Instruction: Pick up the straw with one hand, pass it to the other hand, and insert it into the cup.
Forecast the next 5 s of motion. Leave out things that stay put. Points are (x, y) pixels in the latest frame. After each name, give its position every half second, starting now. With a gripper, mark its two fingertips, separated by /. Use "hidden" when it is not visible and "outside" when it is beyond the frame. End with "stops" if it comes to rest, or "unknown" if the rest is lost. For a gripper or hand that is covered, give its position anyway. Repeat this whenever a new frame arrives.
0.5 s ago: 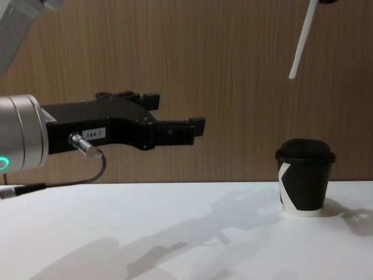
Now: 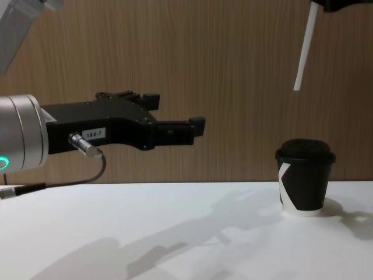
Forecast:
white straw: (311, 16) (311, 33) (310, 50) (310, 61) (310, 67) (310, 70) (310, 72) (309, 74) (308, 80) (308, 86) (307, 141)
right gripper: outside outside (297, 38)/(303, 36) (297, 43)/(302, 41) (297, 49)/(303, 47) (297, 53)/(303, 51) (297, 56)/(302, 54) (296, 59)/(302, 57) (295, 65)/(301, 63) (296, 69)/(302, 68) (290, 72)/(300, 66)

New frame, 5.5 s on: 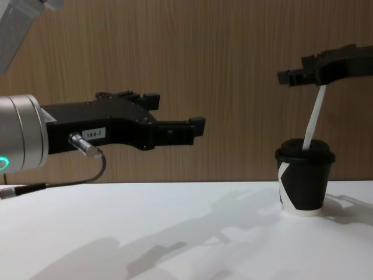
left gripper: (200, 126)/(155, 101) (200, 126)/(155, 101) (200, 121)/(154, 97) (199, 115)/(153, 92) (198, 109)/(152, 87) (197, 102)/(152, 81) (196, 94)/(151, 75) (199, 89)/(155, 72) (206, 87)/(162, 69) (208, 86)/(165, 68) (209, 85)/(166, 68)
right gripper: (281, 78)/(305, 63) (279, 80)/(309, 61) (283, 77)/(314, 57) (287, 73)/(318, 53) (290, 72)/(322, 52) (290, 81)/(322, 61) (290, 90)/(321, 70) (290, 94)/(321, 74) stops

